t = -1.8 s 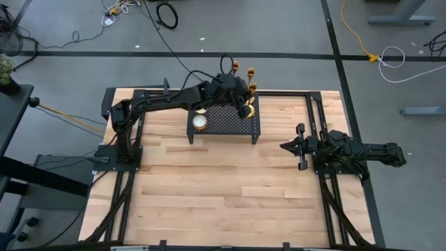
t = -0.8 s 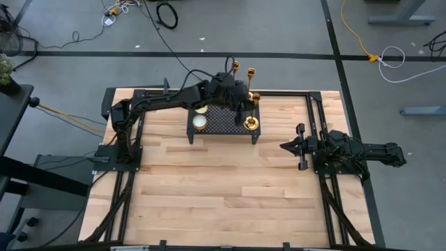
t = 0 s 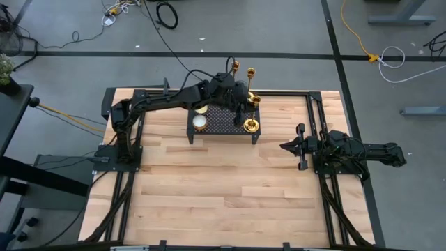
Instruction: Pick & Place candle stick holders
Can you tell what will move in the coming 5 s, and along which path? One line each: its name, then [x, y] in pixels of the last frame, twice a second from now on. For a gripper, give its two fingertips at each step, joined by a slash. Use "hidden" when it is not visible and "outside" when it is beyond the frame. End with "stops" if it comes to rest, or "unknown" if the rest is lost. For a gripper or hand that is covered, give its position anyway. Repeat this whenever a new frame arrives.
robot's left gripper: [258, 109]/[258, 110] [257, 109]/[257, 110] [257, 108]/[257, 110] [256, 107]/[256, 108] [255, 108]/[255, 109] [255, 108]/[255, 110] [254, 106]/[255, 111] [254, 104]/[255, 111] [253, 101]/[255, 111] [248, 100]/[250, 111] [241, 89]/[244, 101]

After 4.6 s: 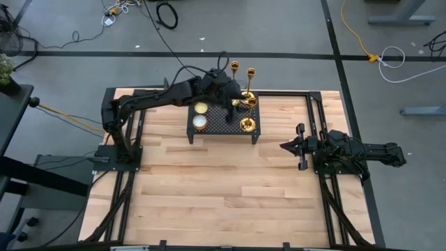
tall gold candlestick holder: [233, 86] [233, 86] [233, 86] [233, 86] [233, 86] [232, 85] [231, 85] [229, 85] [228, 85] [226, 85] [221, 87]
robot's left gripper: [247, 100]/[249, 111] [239, 85]/[242, 97] [227, 78]/[232, 88] [231, 74]/[237, 83] [233, 73]/[237, 81] [234, 75]/[236, 78] [235, 76]/[235, 77] [231, 77]/[232, 78] [230, 76]/[230, 77] [226, 77]/[227, 77] [223, 78]/[224, 79]

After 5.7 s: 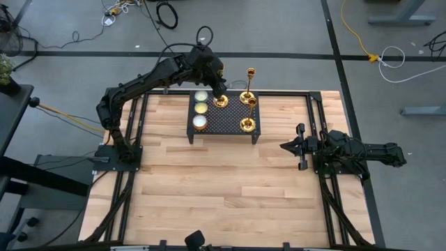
robot's left gripper: [222, 76]/[225, 81] [223, 72]/[230, 82] [223, 71]/[231, 84] [221, 64]/[229, 78] [231, 52]/[237, 68] [236, 50]/[243, 67] [237, 51]/[245, 66] [241, 56]/[248, 70] [247, 60]/[255, 74] [250, 63]/[259, 76] [249, 63]/[258, 76]

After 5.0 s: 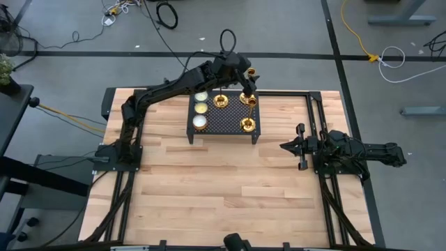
medium gold candlestick holder: [248, 88] [248, 88] [248, 88] [248, 88] [248, 88] [248, 88] [249, 88] [250, 89] [250, 94] [251, 100] [250, 100]
robot's left gripper: [249, 63]/[258, 76] [249, 65]/[258, 76] [250, 67]/[257, 76] [251, 68]/[257, 75] [252, 68]/[256, 74] [252, 68]/[256, 74] [253, 69]/[257, 75] [253, 69]/[257, 74] [255, 74]/[258, 80] [256, 81]/[259, 87] [255, 81]/[258, 88]

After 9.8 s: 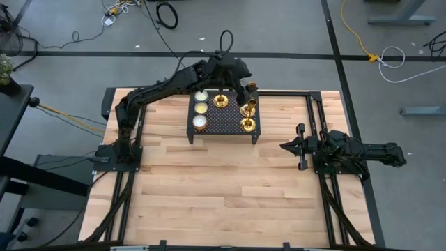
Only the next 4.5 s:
robot's left gripper: [251, 76]/[257, 89] [249, 70]/[255, 83] [247, 67]/[253, 81] [230, 62]/[238, 76] [218, 57]/[227, 70] [217, 56]/[226, 68] [221, 62]/[229, 73] [222, 62]/[228, 72] [223, 64]/[228, 72] [225, 66]/[229, 72]

